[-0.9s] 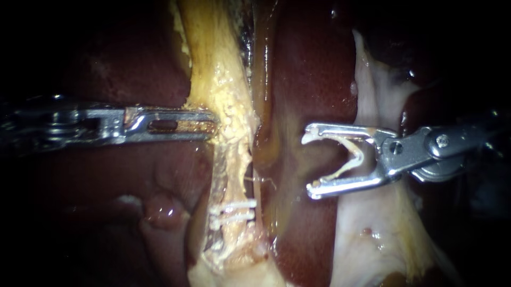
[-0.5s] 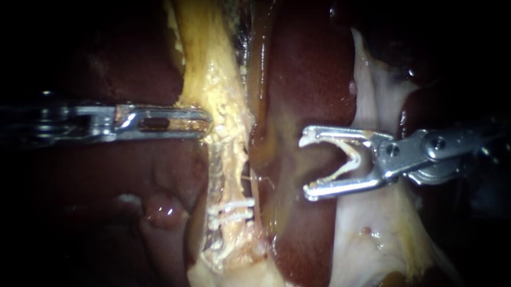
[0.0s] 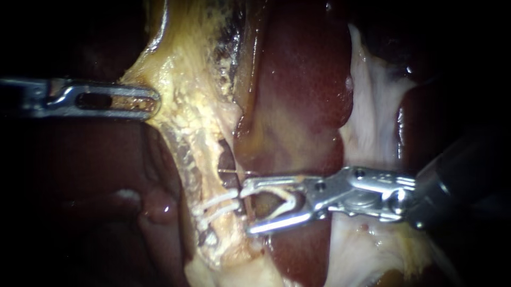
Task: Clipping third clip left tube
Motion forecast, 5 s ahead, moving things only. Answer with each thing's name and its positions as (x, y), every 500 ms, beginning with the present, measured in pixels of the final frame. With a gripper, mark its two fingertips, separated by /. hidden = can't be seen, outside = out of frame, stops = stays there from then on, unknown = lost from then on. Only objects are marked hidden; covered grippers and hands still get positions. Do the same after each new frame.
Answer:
white surgical clip: (271, 204) (244, 187) (232, 186) (226, 190) (231, 197) (233, 197) (230, 195) (229, 190) (231, 184) (234, 178) (230, 182)
right gripper: (242, 183)/(248, 230) (219, 170)/(222, 210) (209, 171)/(209, 211) (206, 176)/(204, 217) (211, 184)/(210, 226) (213, 184)/(215, 224) (210, 180)/(209, 220) (209, 176)/(206, 215) (212, 170)/(210, 207) (216, 165)/(213, 200) (211, 169)/(209, 205)

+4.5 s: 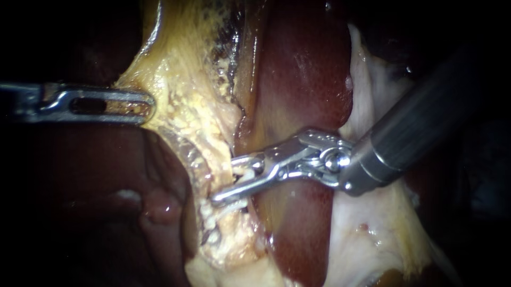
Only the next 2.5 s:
white surgical clip: (234, 178) (230, 182) (227, 186) (220, 178) (208, 163) (196, 153)
right gripper: (216, 165)/(213, 200) (211, 169)/(209, 205) (207, 174)/(204, 210) (202, 168)/(195, 202) (192, 155)/(180, 182) (180, 149)/(163, 170)

